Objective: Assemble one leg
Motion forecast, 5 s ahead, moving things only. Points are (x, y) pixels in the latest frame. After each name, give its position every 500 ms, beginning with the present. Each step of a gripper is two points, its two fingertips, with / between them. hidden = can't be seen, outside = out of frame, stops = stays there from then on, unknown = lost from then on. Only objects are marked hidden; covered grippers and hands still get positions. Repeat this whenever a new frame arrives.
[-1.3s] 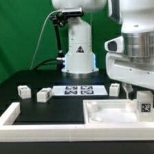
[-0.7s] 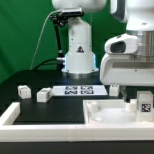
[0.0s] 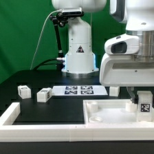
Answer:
white table leg with markers: (145, 106) (145, 106) (145, 106) (145, 106) (145, 106) (145, 106) (145, 106) (145, 106) (144, 106) (140, 106) (132, 106)
white square tabletop: (119, 114) (119, 114) (119, 113) (119, 112) (119, 112) (119, 114) (119, 114) (119, 114) (119, 114) (115, 113) (110, 112)
gripper: (138, 103)/(152, 103) (138, 103)/(151, 104) (139, 102)/(149, 105) (141, 101)/(146, 105) (143, 100)/(144, 105) (140, 98)/(148, 109) (135, 99)/outside (133, 100)/outside (136, 102)/(153, 103) (134, 102)/(147, 104) (124, 101)/(136, 104)

